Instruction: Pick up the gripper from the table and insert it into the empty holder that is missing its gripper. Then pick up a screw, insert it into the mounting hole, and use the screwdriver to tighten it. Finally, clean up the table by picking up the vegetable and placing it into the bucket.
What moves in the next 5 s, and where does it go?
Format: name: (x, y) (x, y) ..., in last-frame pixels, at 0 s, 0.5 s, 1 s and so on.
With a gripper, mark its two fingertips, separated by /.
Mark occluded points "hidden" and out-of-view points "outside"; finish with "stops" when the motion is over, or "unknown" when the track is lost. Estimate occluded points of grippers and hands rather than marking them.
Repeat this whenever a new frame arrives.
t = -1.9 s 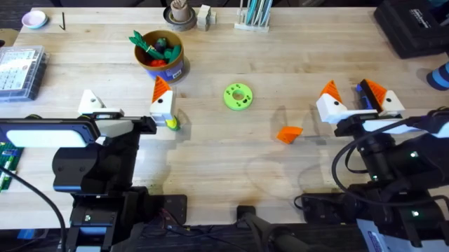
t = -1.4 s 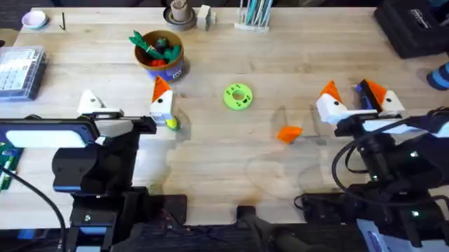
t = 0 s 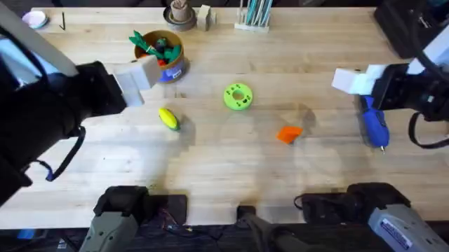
robot's left gripper: (102, 70)/(148, 60) (140, 100)/(172, 84) (165, 105)/(171, 101) (157, 98)/(179, 83) (123, 30)/(143, 19) (108, 25)/(147, 4) (118, 46)/(156, 27) (107, 32)/(150, 17) (97, 35)/(152, 39) (128, 56)/(173, 64) (155, 81)/(191, 89)

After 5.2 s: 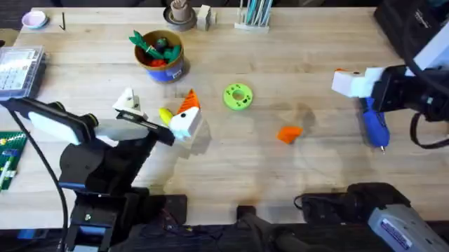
orange gripper finger: (289, 134) (289, 134) (289, 134) (289, 134) (289, 134) (289, 134) (289, 134) (289, 134) (288, 133) (288, 127) (259, 74)
robot's left gripper: (160, 83)/(194, 92) (161, 83)/(195, 92) (161, 83)/(195, 92) (189, 91)/(218, 114) (205, 102)/(229, 134) (206, 103)/(229, 136) (209, 106)/(231, 140) stops
robot's right gripper: (338, 74)/(374, 69) (338, 74)/(374, 69) (338, 74)/(374, 69) (338, 74)/(374, 69) (338, 74)/(374, 69) (317, 103)/(345, 95) (293, 145)/(313, 123) (289, 144)/(305, 120) (291, 138)/(300, 125) (294, 126)/(294, 126) (269, 74)/(269, 74)

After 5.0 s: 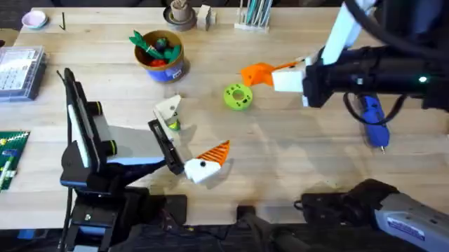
orange gripper finger: (259, 74) (208, 109) (195, 111) (191, 111) (184, 108) (176, 104) (179, 107) (185, 112) (189, 114) stops
robot's left gripper: (210, 106)/(231, 141) (210, 106)/(231, 141) (210, 107)/(231, 140) (210, 108)/(231, 140) (203, 102)/(227, 131) (199, 99)/(225, 126) (198, 98)/(224, 125) (202, 101)/(226, 130) (215, 113)/(234, 148) stops
robot's right gripper: (269, 74)/(269, 74) (224, 104)/(224, 104) (211, 106)/(211, 106) (206, 104)/(206, 104) (194, 100)/(194, 100) (178, 96)/(178, 96) (176, 97)/(176, 97) (178, 102)/(183, 106) (174, 114)/(185, 122) (198, 73)/(207, 82) (233, 77)/(249, 80)

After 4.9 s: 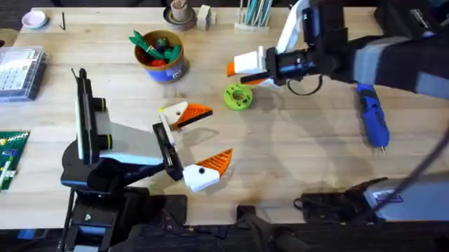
robot's right gripper: (228, 73)/(242, 79) (238, 99)/(260, 86) (240, 104)/(259, 90) (240, 105)/(254, 93) (241, 103)/(252, 94) (243, 103)/(250, 97) (242, 102)/(251, 95) (236, 103)/(246, 94) (237, 103)/(245, 96) (238, 103)/(244, 98) (240, 100)/(240, 100)

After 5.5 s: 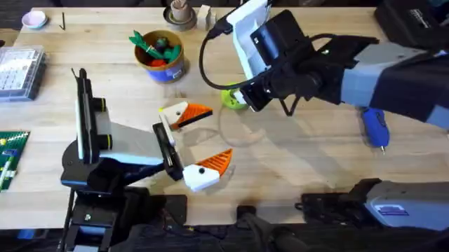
robot's right gripper: (242, 93)/(242, 93) (240, 72)/(240, 72) (189, 72)/(189, 72) (177, 99)/(177, 99) (176, 107)/(176, 107) (176, 108)/(176, 108) (179, 108)/(179, 108) (181, 111)/(181, 111) (181, 114)/(181, 114) (176, 131)/(190, 97) (187, 92)/(214, 57)

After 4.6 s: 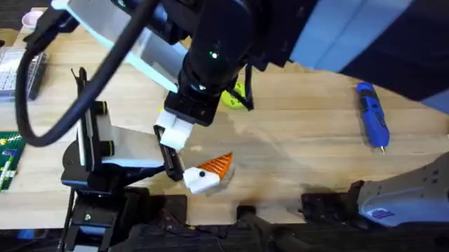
orange gripper finger: hidden (195, 119) (203, 132) stops
small black screw: hidden (181, 117) (187, 133) stops
robot's left gripper: (217, 115)/(235, 153) (217, 115)/(235, 153) (226, 133)/(226, 133) stops
robot's right gripper: (176, 132)/(192, 93) (204, 68)/(235, 37) (291, 40)/(331, 30) (337, 65)/(378, 68) (373, 82)/(413, 87) (367, 96)/(401, 95) (353, 102)/(382, 102) (349, 100)/(377, 99) (349, 102)/(377, 99) (350, 105)/(376, 100) (353, 105)/(375, 100)

